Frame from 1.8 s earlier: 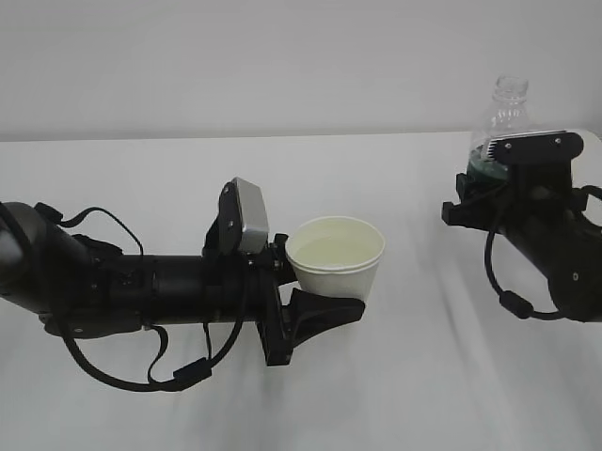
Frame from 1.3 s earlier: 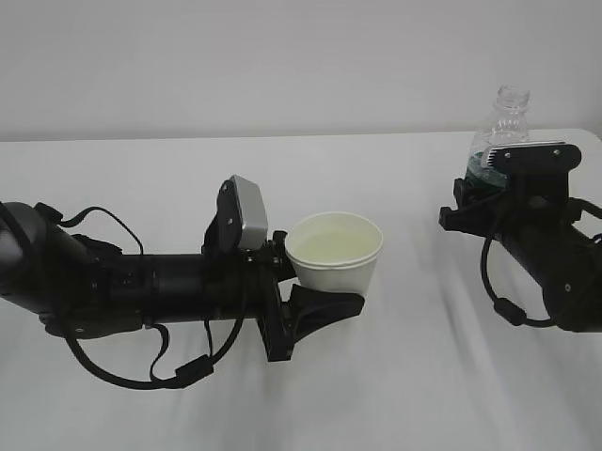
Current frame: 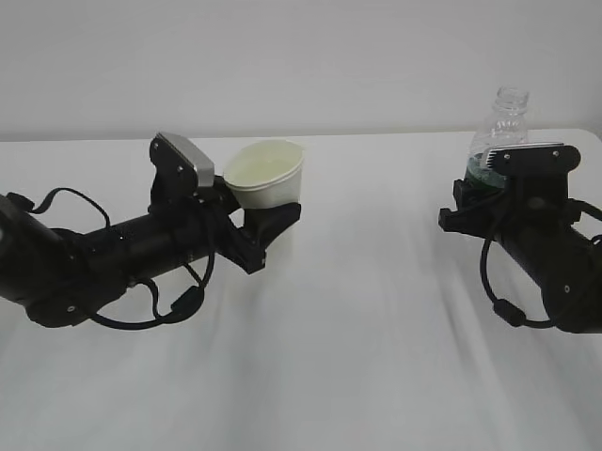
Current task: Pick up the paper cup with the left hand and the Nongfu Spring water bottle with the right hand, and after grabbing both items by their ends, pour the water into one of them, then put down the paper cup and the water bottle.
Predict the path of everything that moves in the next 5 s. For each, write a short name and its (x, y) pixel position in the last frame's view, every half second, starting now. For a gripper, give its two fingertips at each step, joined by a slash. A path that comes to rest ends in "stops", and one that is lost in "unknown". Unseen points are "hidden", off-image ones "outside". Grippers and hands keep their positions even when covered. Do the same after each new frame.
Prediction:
white paper cup: (267, 184) (230, 170) (197, 156) (174, 146) (161, 140) (128, 136) (95, 131) (71, 139) (52, 155) (58, 180) (63, 195)
robot's left gripper: (270, 188)/(294, 207) (224, 171)/(249, 186) (199, 163)/(226, 176) (178, 154)/(206, 165) (162, 149)/(191, 158) (134, 145)/(164, 153) (96, 141)/(127, 147) (53, 139)/(86, 143) (44, 159)/(77, 162) (55, 192)/(86, 194) (58, 201)/(88, 203)

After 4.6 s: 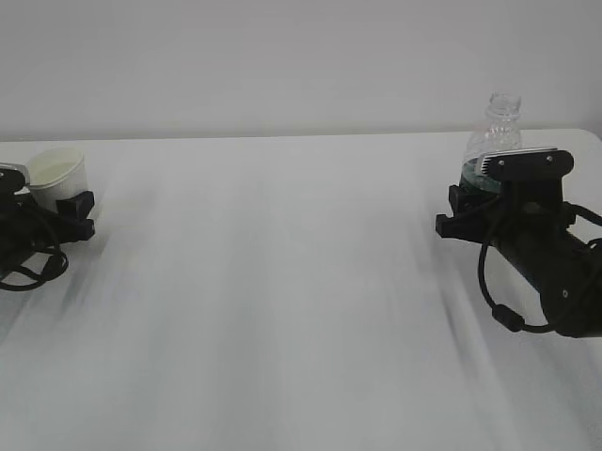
white paper cup: (60, 185) (64, 197) stops
clear water bottle with green label: (489, 166) (489, 166) (489, 166) (489, 166) (489, 166) (488, 166) (480, 172) (473, 180) (474, 185) (481, 187) (483, 188)
robot's left gripper: (55, 192)/(86, 195) (59, 204)/(89, 206) (47, 202)/(92, 204) (40, 211)/(87, 213) (31, 226)/(78, 228) (51, 198)/(98, 206) (107, 203)/(149, 216) (113, 204)/(155, 217) (113, 204)/(155, 217) (113, 204)/(155, 217) (107, 188)/(150, 201)
robot's right gripper: (455, 196)/(491, 191) (455, 196)/(491, 191) (455, 196)/(491, 191) (455, 196)/(491, 191) (455, 196)/(491, 191) (454, 194)/(490, 189) (449, 195)/(485, 190) (443, 205)/(477, 200) (439, 208)/(478, 201) (449, 214)/(497, 206) (461, 214)/(511, 207)

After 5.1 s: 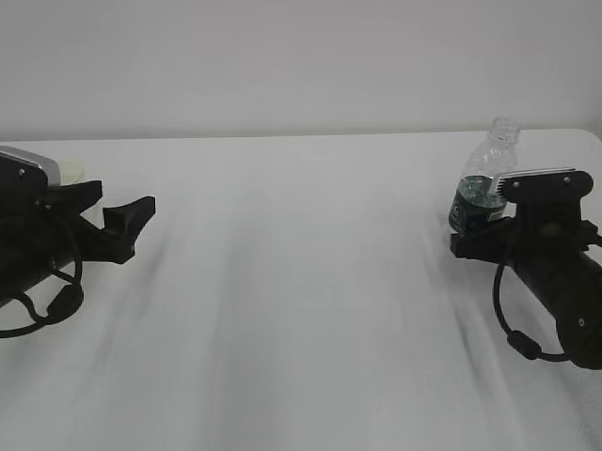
robot's left gripper: (106, 190)/(149, 202) (80, 199)/(127, 210) (56, 158)/(107, 169) outside/(54, 91) outside outside outside stops
robot's right gripper: (464, 214)/(514, 207) (478, 214)/(530, 208) (491, 200)/(547, 193) (498, 180)/(555, 174) (511, 154)/(572, 148) (535, 125)/(600, 119) (575, 97)/outside (599, 111)/outside outside outside outside

